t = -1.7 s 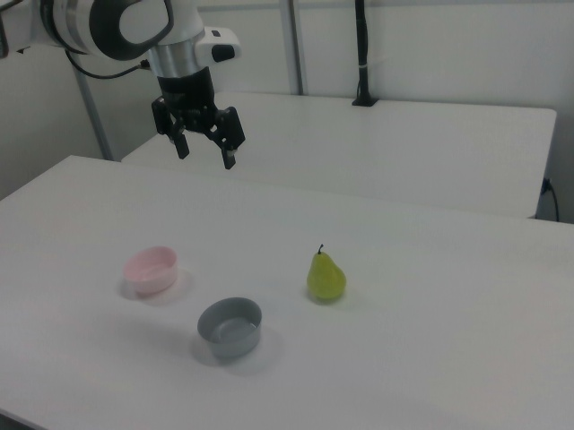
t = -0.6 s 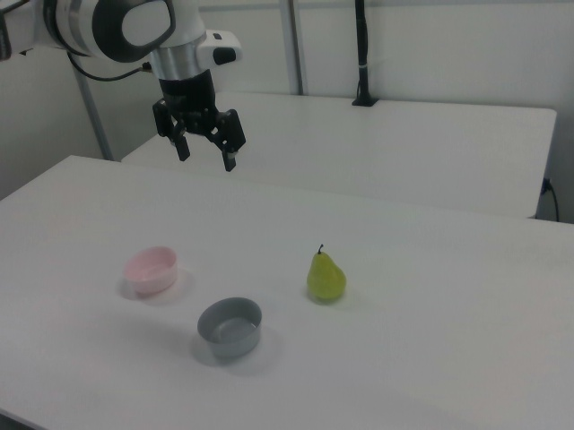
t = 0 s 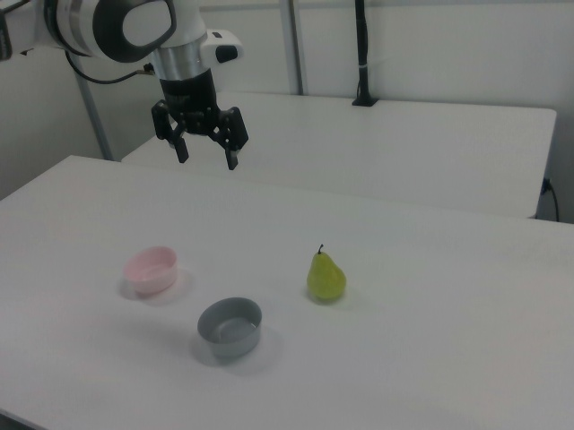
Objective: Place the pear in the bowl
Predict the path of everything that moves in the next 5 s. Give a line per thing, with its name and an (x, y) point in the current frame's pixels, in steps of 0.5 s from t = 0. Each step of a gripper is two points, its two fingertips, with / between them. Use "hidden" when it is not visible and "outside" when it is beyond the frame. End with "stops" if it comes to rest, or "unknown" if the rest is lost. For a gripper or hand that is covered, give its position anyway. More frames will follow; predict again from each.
green pear: (326, 277) (326, 277) (326, 277) (326, 277) (326, 277) (327, 277) (329, 277) (330, 277) (331, 274) (332, 271) (316, 252)
gripper: (233, 167)/(188, 162) (254, 173)/(204, 174) (294, 189)/(245, 192) (315, 204)/(266, 207) (330, 228)/(284, 231) (340, 243)/(295, 246) (347, 259)/(304, 263) (349, 270)/(312, 275) (345, 269)/(317, 273) (341, 263)/(320, 266) (336, 255)/(315, 257)

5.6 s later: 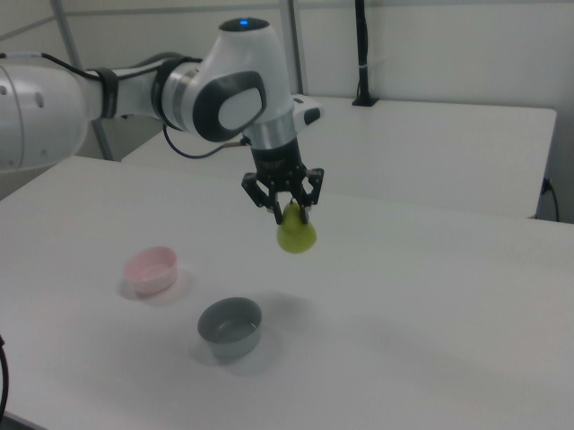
green pear: (296, 228) (244, 209) (193, 189) (171, 206) (154, 231) (147, 250) (147, 260) stops
gripper: (306, 221)/(283, 222) (247, 192)/(224, 191) (199, 178)/(179, 176) (172, 201)/(153, 197) (150, 227)/(131, 224) (152, 245)/(134, 242) (153, 254)/(135, 252) (164, 246)/(128, 239) (181, 213)/(144, 205) (205, 184)/(168, 174) (232, 170)/(193, 157)

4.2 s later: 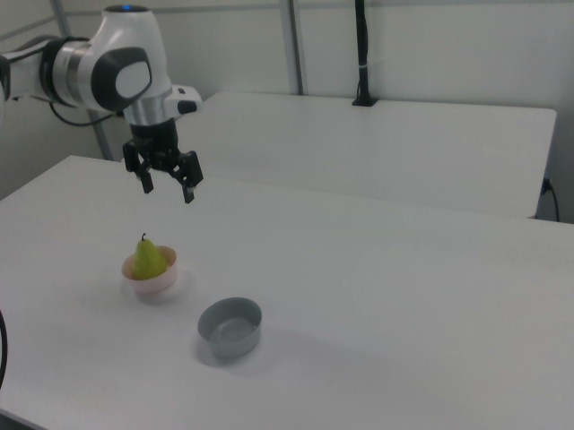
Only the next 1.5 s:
gripper: (188, 203)/(151, 195) (213, 179)/(175, 167) (243, 169)/(200, 158) (256, 164)/(210, 157)

